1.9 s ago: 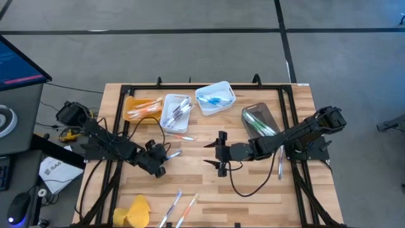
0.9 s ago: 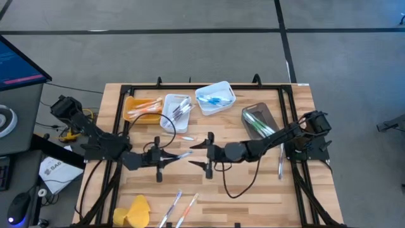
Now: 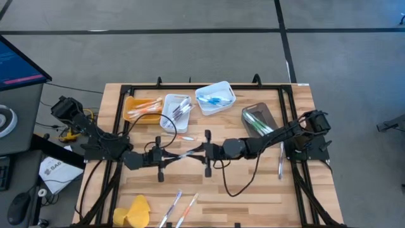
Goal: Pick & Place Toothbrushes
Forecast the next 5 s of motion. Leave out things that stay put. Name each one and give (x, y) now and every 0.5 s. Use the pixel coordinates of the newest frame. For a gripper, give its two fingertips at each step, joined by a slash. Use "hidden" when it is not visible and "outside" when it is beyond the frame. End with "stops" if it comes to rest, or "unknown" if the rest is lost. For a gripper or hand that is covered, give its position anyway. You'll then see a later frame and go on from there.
blue toothbrush: (175, 158) (188, 151) (201, 145) (209, 127) (214, 101) (210, 102) (211, 102) (211, 102) (212, 102) (213, 103) (215, 103)
robot's left gripper: (181, 156)/(181, 156) (181, 155)/(181, 159) (180, 153)/(181, 163) (180, 157)/(180, 167) stops
robot's right gripper: (187, 155)/(187, 152) (187, 156)/(187, 155) (196, 151)/(196, 150) (218, 126)/(218, 126) (224, 101)/(224, 101) (216, 92)/(217, 91) (215, 94)/(215, 93) (213, 95)/(213, 94) (213, 95)/(213, 95) (215, 99)/(215, 98) (213, 103)/(214, 98)

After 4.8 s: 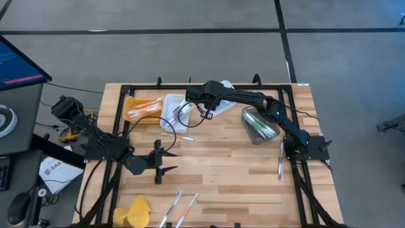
robot's right gripper: (213, 102)/(215, 99) (210, 104)/(213, 95) (212, 111)/(215, 101) (204, 146)/(204, 133) (191, 147)/(190, 136) (190, 143)/(190, 133) (192, 147)/(192, 137) (192, 142)/(193, 132) (194, 146)/(195, 139) (196, 146)/(196, 145) (196, 152)/(196, 152)

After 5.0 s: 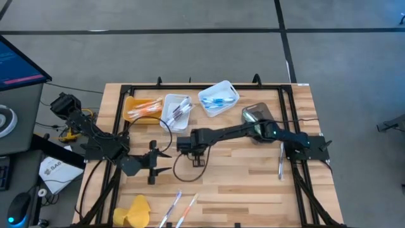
orange toothbrush: (180, 136) (187, 140) (193, 145) (196, 153) (191, 156) (182, 156) (173, 156) (169, 156) (171, 154) (176, 150) (181, 146)
robot's left gripper: (172, 158)/(172, 168) (172, 156)/(172, 165) (171, 150)/(172, 160) (173, 154)/(172, 165) (176, 158)/(175, 169) (178, 149)/(177, 161) (178, 149)/(175, 161) (177, 149)/(175, 159) (177, 154)/(177, 155) (178, 155)/(178, 155) (181, 150)/(181, 151)
robot's right gripper: (196, 152)/(196, 152) (201, 156)/(201, 155) (216, 150)/(216, 149) (216, 152)/(216, 152) (208, 163)/(208, 163) (202, 161)/(203, 161) (193, 159)/(193, 158) (188, 158)/(188, 157) (188, 159)/(189, 156) (191, 163)/(195, 151) (216, 159)/(223, 148)

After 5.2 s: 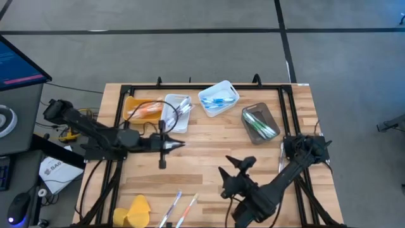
orange toothbrush: (184, 144) (180, 117) (156, 106) (149, 107) (147, 108) stops
robot's left gripper: (185, 144)/(185, 144) (182, 116)/(182, 117) (158, 102)/(158, 102) (146, 100)/(146, 100) (143, 106)/(144, 107) (144, 110)/(145, 111) (145, 110)/(145, 111) (145, 109)/(146, 111) (143, 106)/(146, 111) (142, 103)/(145, 108) (143, 102)/(146, 107)
robot's right gripper: (218, 165)/(225, 155) (218, 163)/(224, 152) (215, 147)/(222, 138) (217, 143)/(224, 135) (218, 145)/(225, 136) (218, 145)/(225, 136) (218, 145)/(225, 136) (218, 145)/(225, 136) (221, 149)/(228, 140) (233, 160)/(241, 149) (255, 160)/(264, 152)

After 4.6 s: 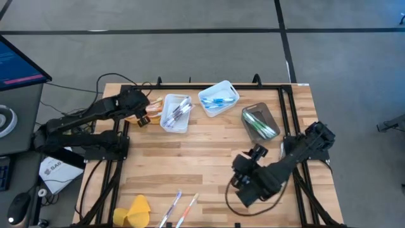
purple toothbrush: (281, 161) (281, 161) (281, 161) (281, 161) (281, 161) (281, 161) (281, 161) (281, 161) (281, 161) (275, 160) (259, 166)
robot's right gripper: (235, 162)/(242, 152) (257, 158)/(267, 151) (270, 165)/(280, 160) (274, 163)/(285, 160) (276, 167)/(287, 164) (276, 166)/(286, 162) (273, 170)/(284, 167) (272, 169)/(282, 167) (273, 170)/(280, 168) (276, 169)/(277, 168) (265, 174)/(266, 174)

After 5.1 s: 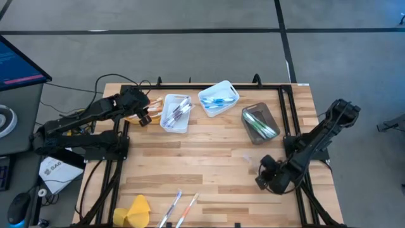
purple toothbrush: (256, 168) (240, 167) (224, 169) (215, 172) (204, 177) (193, 171) (189, 166) (189, 164) (189, 161) (190, 158) (189, 138)
robot's left gripper: (145, 102)/(148, 107) (151, 107)/(153, 112) (151, 107)/(153, 112) (151, 108)/(154, 113) (172, 130)/(171, 135) (169, 144)/(166, 151) (185, 151)/(180, 163) (190, 156)/(183, 170) (189, 157)/(187, 163) (189, 157)/(189, 157) (193, 134)/(193, 134)
robot's right gripper: (261, 176)/(262, 176) (246, 174)/(246, 174) (231, 176)/(231, 176) (225, 178)/(225, 178) (214, 182)/(214, 182) (202, 179)/(202, 179) (199, 170)/(199, 170) (199, 167)/(199, 167) (199, 165)/(199, 165) (200, 168)/(199, 163) (215, 147)/(216, 134)

